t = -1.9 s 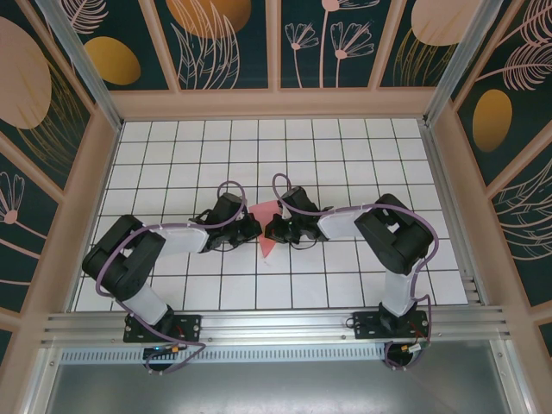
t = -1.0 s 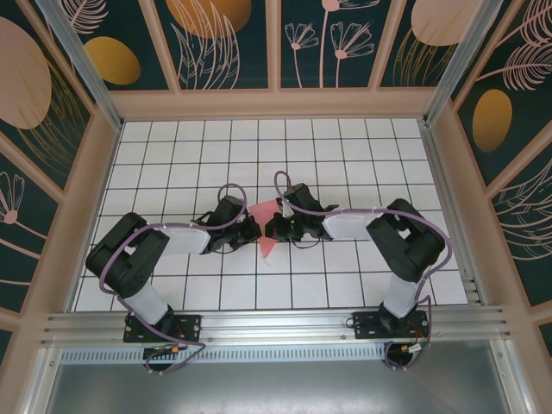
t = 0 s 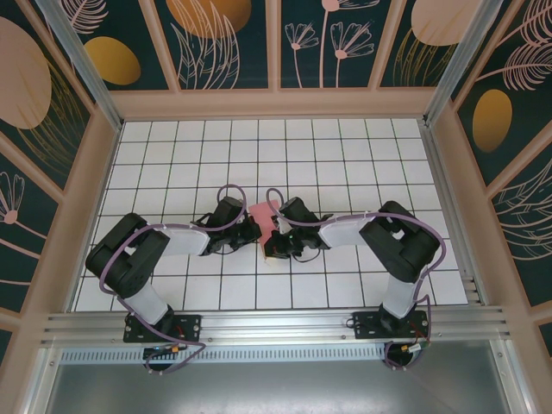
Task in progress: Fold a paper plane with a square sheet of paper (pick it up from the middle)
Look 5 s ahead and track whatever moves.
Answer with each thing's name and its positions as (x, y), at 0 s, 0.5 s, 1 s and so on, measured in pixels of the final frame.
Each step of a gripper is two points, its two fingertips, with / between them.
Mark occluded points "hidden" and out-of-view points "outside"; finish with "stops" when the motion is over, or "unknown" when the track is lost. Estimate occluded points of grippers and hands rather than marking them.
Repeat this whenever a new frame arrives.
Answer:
robot's right gripper: (265, 255)/(266, 255) (266, 259)/(266, 259) (266, 241)/(266, 241) (268, 245)/(269, 245) (275, 235)/(275, 235) (279, 225)/(279, 225) (282, 223)/(282, 223) (284, 222)/(284, 223) (277, 218)/(278, 218) (275, 231)/(276, 231) (275, 231)/(275, 231)

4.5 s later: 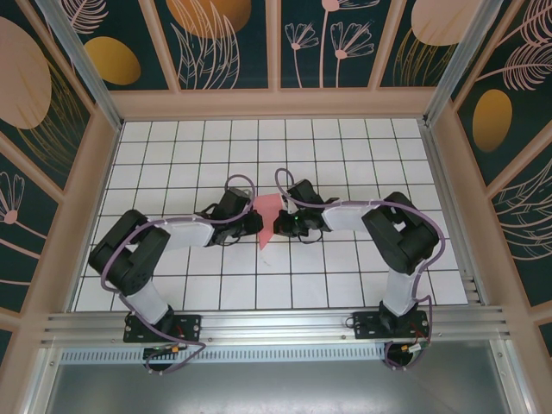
robot's left gripper: (258, 223)/(260, 223) (262, 229)/(264, 227) (265, 235)/(266, 234) (261, 237)/(262, 237) (261, 238)/(262, 237) (262, 241)/(264, 240) (260, 243)/(260, 242) (260, 243)/(260, 243) (260, 243)/(260, 243) (258, 244)/(258, 244) (252, 234)/(258, 232)
robot's right gripper: (275, 231)/(276, 231) (275, 231)/(275, 231) (275, 230)/(275, 231) (271, 228)/(271, 228) (268, 232)/(268, 233) (267, 232)/(267, 232) (266, 233)/(267, 233) (264, 237)/(265, 237) (274, 221)/(274, 221) (288, 204)/(290, 204) (282, 220)/(294, 223)

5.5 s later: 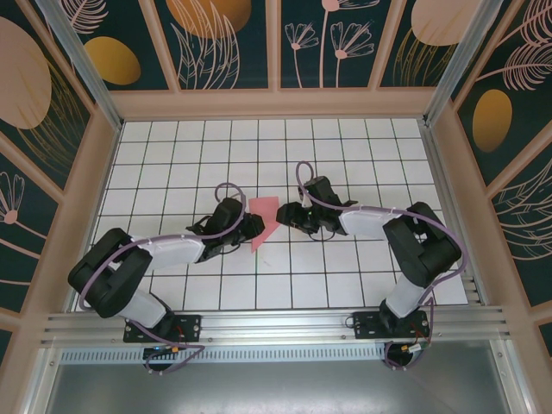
pink folded paper: (263, 219) (263, 219) (263, 219) (263, 218) (263, 217) (265, 215) (275, 211) (275, 217) (272, 219) stops
robot's left gripper: (257, 225)/(262, 223) (253, 228)/(255, 227) (252, 229)/(254, 228) (252, 228)/(254, 228) (252, 228)/(254, 227) (248, 221)/(256, 218) (234, 212)/(257, 208) (238, 222)/(259, 226) (251, 222)/(266, 231) (257, 224)/(269, 232) (260, 228)/(265, 231)
robot's right gripper: (278, 219)/(291, 224) (275, 221)/(286, 226) (272, 223)/(282, 228) (270, 222)/(278, 226) (269, 223)/(274, 225) (274, 219)/(275, 220) (279, 211)/(280, 211) (279, 222)/(279, 223) (275, 222)/(275, 222) (273, 223)/(274, 223) (270, 224)/(271, 224)

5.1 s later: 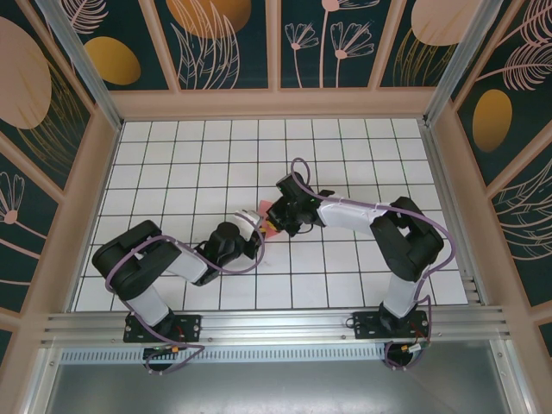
pink folded paper: (270, 222) (269, 224) (268, 226) (268, 227) (268, 228) (267, 229) (269, 228) (275, 225) (282, 222) (286, 220) (289, 222)
robot's left gripper: (261, 227)/(264, 229) (258, 232)/(260, 233) (260, 232)/(262, 233) (260, 235)/(262, 236) (259, 237)/(261, 237) (260, 235)/(266, 236) (262, 233)/(265, 234) (259, 234)/(261, 234) (270, 227)/(270, 227) (286, 224)/(286, 224) (277, 206)/(277, 206)
robot's right gripper: (270, 224)/(270, 224) (280, 199)/(292, 211) (282, 216)/(289, 221) (278, 215)/(285, 220) (271, 220)/(278, 223) (270, 224)/(278, 228) (267, 222)/(276, 227) (270, 225)/(278, 229) (284, 206)/(292, 211) (302, 202)/(310, 207) (310, 200)/(319, 206)

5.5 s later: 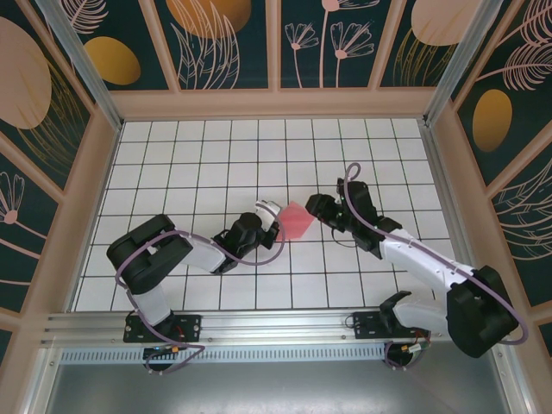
pink folded paper: (291, 223) (289, 227) (288, 229) (287, 229) (288, 228) (288, 228) (288, 227) (287, 228) (288, 230) stops
robot's left gripper: (277, 218)/(277, 218) (278, 229)/(278, 230) (275, 227)/(278, 230) (273, 231)/(278, 237) (276, 234)/(279, 238) (274, 225)/(283, 238) (283, 225)/(289, 233) (283, 230)/(286, 234) (289, 226)/(291, 227) (286, 227)/(288, 228) (283, 229)/(286, 229)
robot's right gripper: (309, 203)/(317, 208) (302, 213)/(310, 218) (289, 211)/(298, 216) (285, 211)/(294, 215) (304, 202)/(313, 207) (307, 206)/(315, 212) (313, 208)/(321, 213) (315, 210)/(323, 215) (313, 213)/(321, 219) (301, 220)/(309, 225) (293, 219)/(302, 225)

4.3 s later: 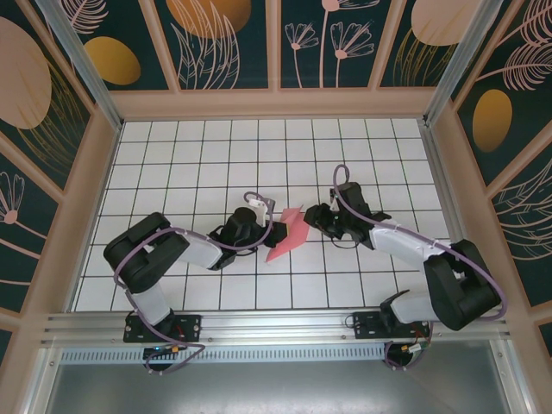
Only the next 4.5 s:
pink folded paper: (288, 232) (286, 233) (284, 234) (279, 232) (275, 230) (273, 228) (273, 227) (273, 227) (273, 228) (279, 232)
robot's left gripper: (286, 227)/(288, 227) (284, 229)/(286, 229) (282, 229)/(285, 228) (278, 230)/(285, 229) (264, 225)/(275, 225) (252, 230)/(267, 235) (257, 233)/(270, 240) (259, 229)/(273, 236) (259, 238)/(265, 241) (266, 241)/(266, 241)
robot's right gripper: (306, 218)/(314, 223) (295, 220)/(305, 226) (290, 219)/(299, 224) (288, 223)/(297, 229) (288, 223)/(297, 229) (282, 219)/(292, 225) (282, 218)/(291, 224) (282, 217)/(291, 223) stops

